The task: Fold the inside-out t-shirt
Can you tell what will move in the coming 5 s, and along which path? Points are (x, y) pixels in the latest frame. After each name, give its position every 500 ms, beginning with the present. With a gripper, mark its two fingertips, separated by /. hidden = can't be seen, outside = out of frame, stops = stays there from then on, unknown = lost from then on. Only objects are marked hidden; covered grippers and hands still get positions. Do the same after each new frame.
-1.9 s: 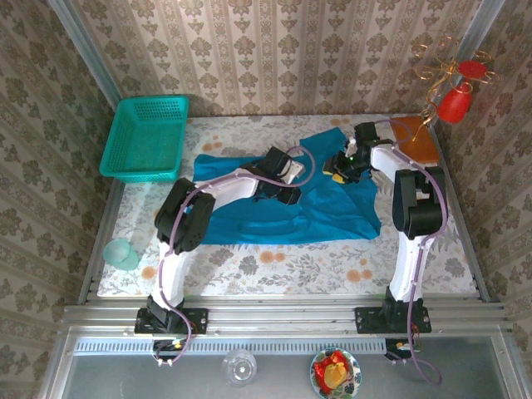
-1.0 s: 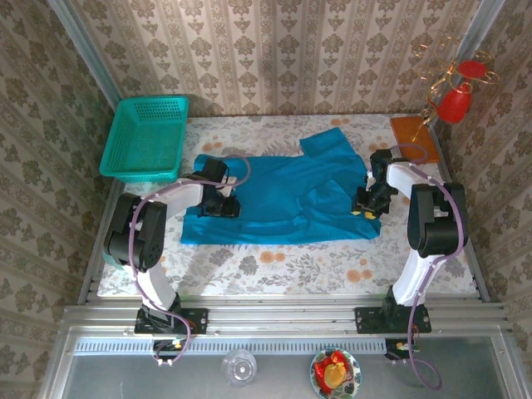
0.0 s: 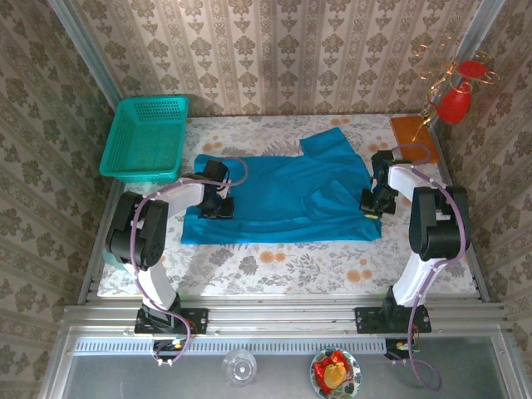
blue t-shirt: (286, 195) (286, 195) (287, 196) (292, 199) (293, 203) (294, 207) (295, 211) stops
robot's left gripper: (225, 216)/(228, 216) (210, 210)/(214, 209) (193, 240)/(197, 239) (194, 238)/(198, 236) (207, 225)/(210, 224) (205, 239)/(207, 237) (197, 254)/(200, 252) (192, 244)/(196, 241) (193, 187)/(201, 185) (201, 166)/(208, 167) (205, 172)/(211, 172)
robot's right gripper: (370, 216)/(370, 216) (366, 213)/(375, 216) (360, 226)/(374, 236) (370, 224)/(382, 236) (345, 214)/(357, 224) (351, 222)/(363, 233) (353, 229)/(365, 240) (355, 227)/(367, 237) (353, 187)/(366, 195) (351, 178)/(363, 185) (351, 178)/(363, 186)

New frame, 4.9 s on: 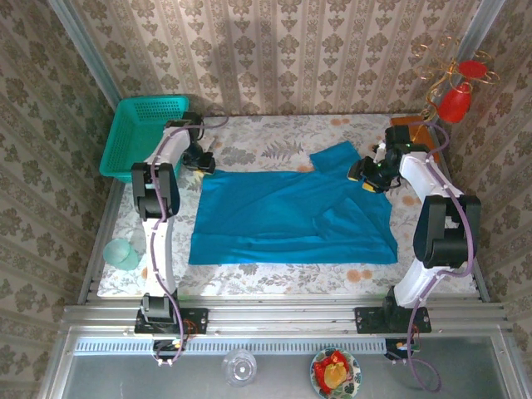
robot's right gripper: (351, 178)/(363, 186) (351, 178)/(363, 186) (350, 176)/(362, 184) (352, 174)/(364, 181) (352, 174)/(364, 182) (352, 174)/(364, 182) (352, 175)/(364, 182) (352, 175)/(364, 182) (351, 173)/(364, 180) (348, 156)/(360, 158) (344, 142)/(353, 141)

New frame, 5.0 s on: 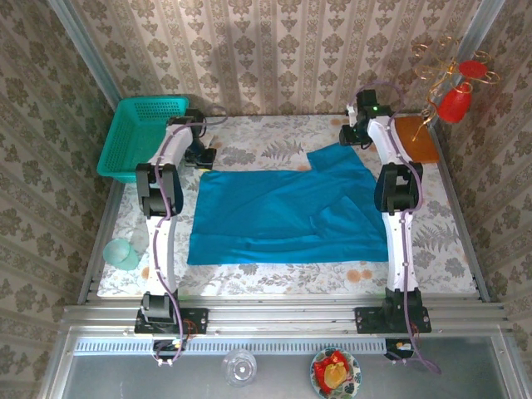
blue t-shirt: (293, 213) (293, 213) (293, 213) (293, 207) (290, 212) (290, 221) (290, 223) stops
robot's left gripper: (209, 170)/(209, 170) (210, 172)/(210, 172) (208, 169)/(208, 169) (203, 155)/(203, 155) (194, 165)/(195, 165) (188, 186)/(189, 186) (187, 191)/(187, 191) (189, 215)/(191, 214) (200, 199)/(205, 197) (215, 215)/(219, 215) (214, 215)/(218, 215)
robot's right gripper: (344, 142)/(353, 141) (344, 145)/(349, 144) (346, 141)/(346, 141) (360, 128)/(360, 128) (369, 158)/(370, 158) (386, 184)/(386, 184) (387, 199)/(387, 199) (383, 224)/(385, 225) (364, 205)/(373, 209) (345, 201)/(355, 203) (336, 199)/(344, 201)

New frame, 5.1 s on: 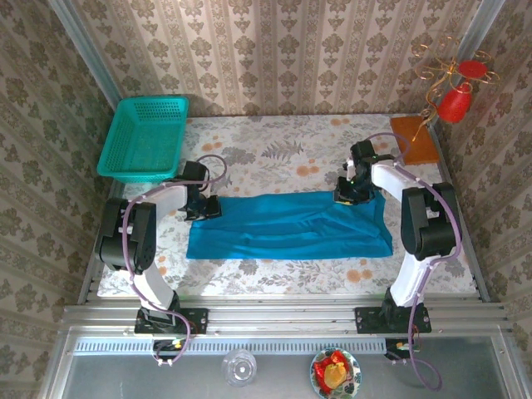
robot's left gripper: (214, 215)/(218, 214) (213, 215)/(216, 215) (212, 210)/(215, 210) (212, 212)/(215, 211) (234, 202)/(238, 202) (311, 217)/(317, 219) (326, 238)/(336, 241) (324, 240)/(334, 242) (327, 242)/(327, 242) (326, 238)/(326, 238) (315, 231)/(321, 232)
robot's right gripper: (337, 201)/(341, 202) (340, 215)/(341, 215) (335, 227)/(346, 229) (357, 217)/(373, 223) (369, 241)/(382, 247) (374, 236)/(386, 243) (382, 233)/(393, 241) (376, 238)/(387, 246) (372, 241)/(378, 247) (377, 244)/(377, 244) (376, 225)/(383, 232)

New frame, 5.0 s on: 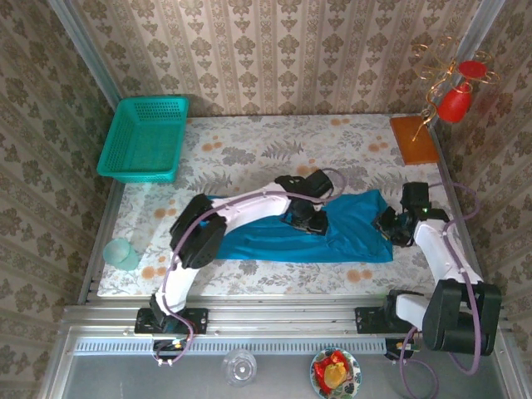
blue t-shirt: (291, 228) (291, 228) (291, 228) (292, 227) (293, 226) (299, 225) (308, 224) (316, 224) stops
robot's left gripper: (316, 232)/(321, 233) (245, 207)/(250, 207) (215, 210)/(217, 209) (214, 209)/(216, 209) (209, 198)/(212, 197) (212, 210)/(215, 209) (215, 201)/(219, 200) (222, 207)/(227, 205) (224, 210)/(228, 208) (225, 205)/(225, 205) (220, 196)/(220, 196)
robot's right gripper: (375, 226)/(383, 233) (373, 203)/(380, 207) (372, 200)/(377, 203) (386, 200)/(386, 200) (377, 189)/(383, 194) (329, 236)/(334, 238) (355, 231)/(359, 234) (350, 223)/(355, 227) (332, 231)/(337, 234) stops

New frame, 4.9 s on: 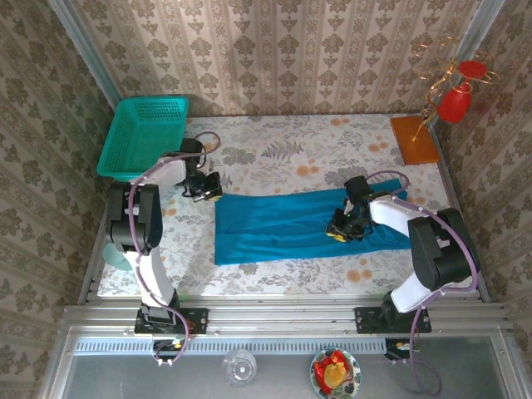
blue t-shirt: (315, 223) (314, 222) (313, 222) (313, 222) (309, 222) (306, 223) stops
robot's left gripper: (220, 196)/(220, 196) (218, 198)/(219, 197) (220, 208)/(224, 207) (224, 224)/(225, 224) (218, 221)/(219, 220) (218, 220)/(219, 220) (218, 220)/(219, 220) (218, 220)/(219, 220) (217, 220)/(217, 220) (219, 202)/(219, 202) (217, 215)/(217, 215)
robot's right gripper: (330, 234)/(335, 237) (330, 234)/(335, 237) (331, 227)/(337, 230) (340, 206)/(347, 209) (331, 212)/(338, 211) (329, 216)/(336, 212) (330, 215)/(332, 213) (333, 214)/(334, 214) (335, 222)/(335, 222) (328, 201)/(339, 200) (327, 193)/(337, 199)

